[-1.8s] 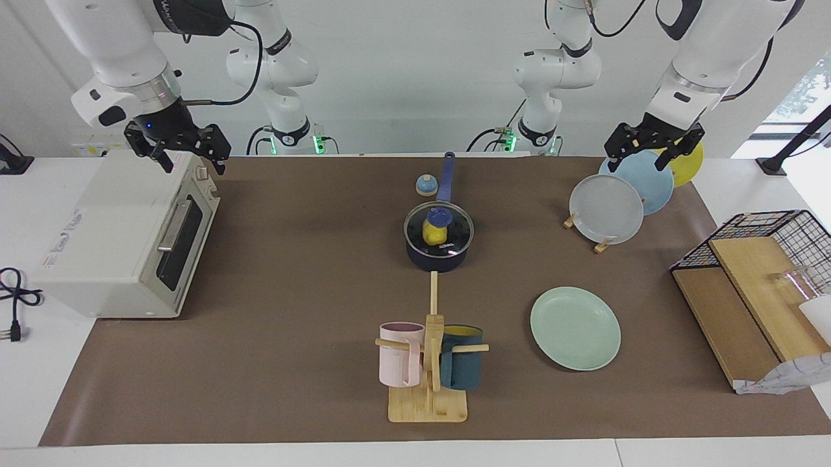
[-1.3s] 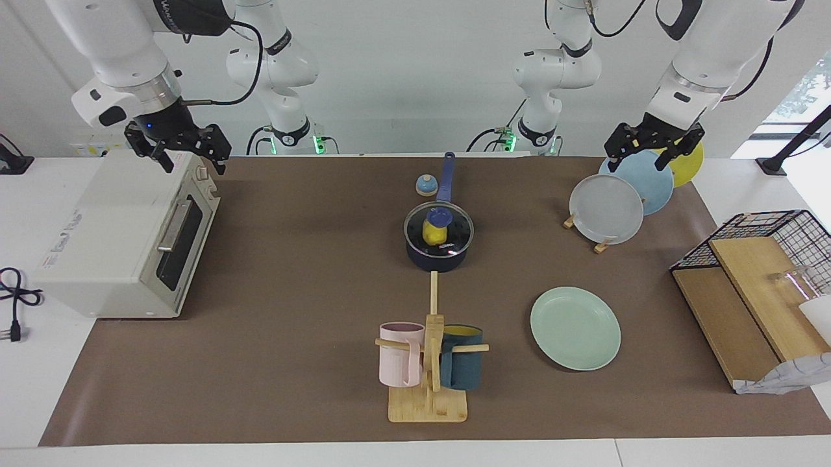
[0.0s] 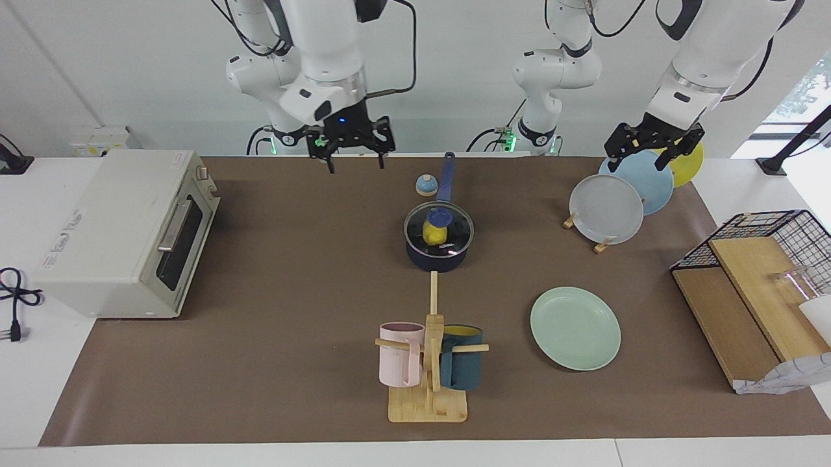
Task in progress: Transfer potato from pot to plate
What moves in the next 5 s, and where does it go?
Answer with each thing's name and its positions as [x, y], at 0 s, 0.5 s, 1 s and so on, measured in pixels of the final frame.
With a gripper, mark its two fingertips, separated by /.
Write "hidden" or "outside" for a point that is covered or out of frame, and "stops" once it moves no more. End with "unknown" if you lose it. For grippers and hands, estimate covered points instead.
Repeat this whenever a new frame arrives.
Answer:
glass lid with blue knob: [439, 228] [439, 228] [439, 228] [439, 228] [438, 228] [395, 239] [317, 262] [256, 281] stops
robot's left gripper: [614, 169]/[658, 167] [614, 169]/[658, 167] [614, 169]/[658, 167] [614, 169]/[658, 167] [614, 169]/[658, 167] [614, 169]/[658, 167] [614, 169]/[658, 167] [612, 169]/[656, 167] [559, 174]/[604, 174] [465, 196]/[504, 200] [432, 217]/[467, 221]
robot's right gripper: [343, 172]/[388, 168] [432, 199]/[472, 195] [425, 217]/[460, 215] [424, 218]/[455, 216] [427, 220]/[451, 218] [400, 218]/[427, 216] [270, 262]/[299, 254] [243, 273]/[269, 265] [233, 271]/[261, 263] [205, 249]/[248, 239] [175, 190]/[224, 184]

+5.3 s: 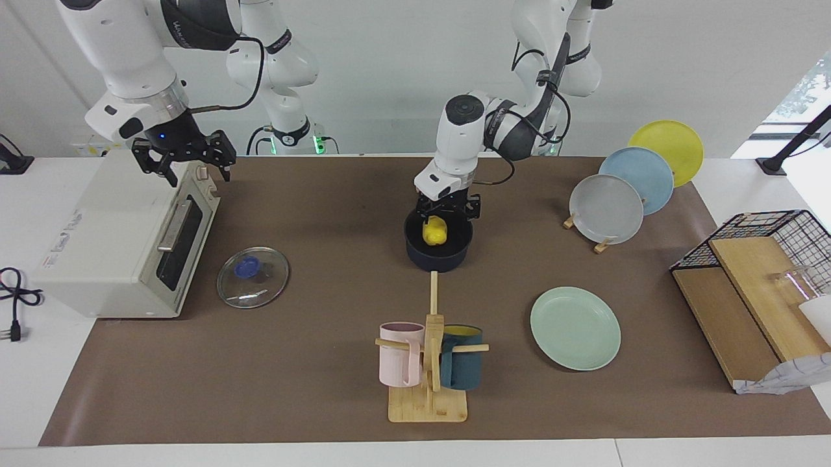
yellow potato: [435, 231] [435, 231] [435, 231] [436, 232] [440, 227] [461, 234] [522, 265] [573, 300] [571, 323] stops
robot's left gripper: [427, 223]/[462, 226] [419, 232]/[452, 233] [419, 234]/[451, 235] [425, 237]/[445, 237] [423, 235]/[444, 235] [442, 229]/[465, 227] [519, 269]/[543, 267] [570, 315]/[594, 315] [564, 326]/[587, 327] [564, 322]/[602, 324] [604, 261]/[647, 261]

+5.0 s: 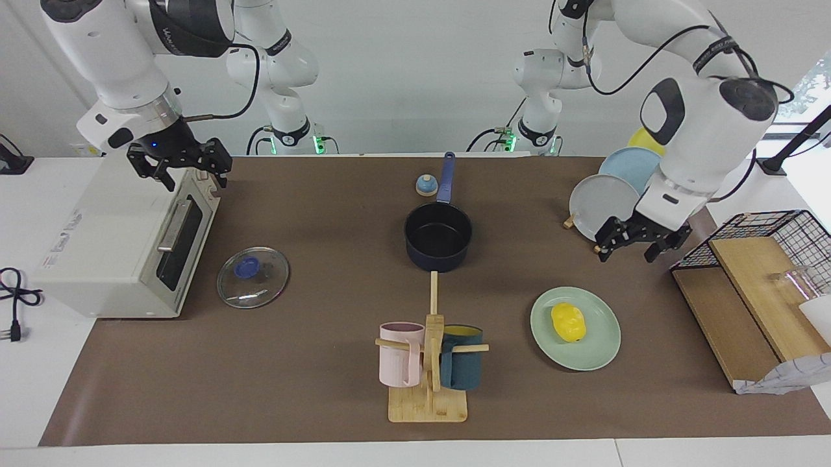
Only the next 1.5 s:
robot's left gripper: [605, 259]/[647, 259] [621, 159]/[666, 159] [605, 159]/[647, 159] [609, 156]/[653, 156]

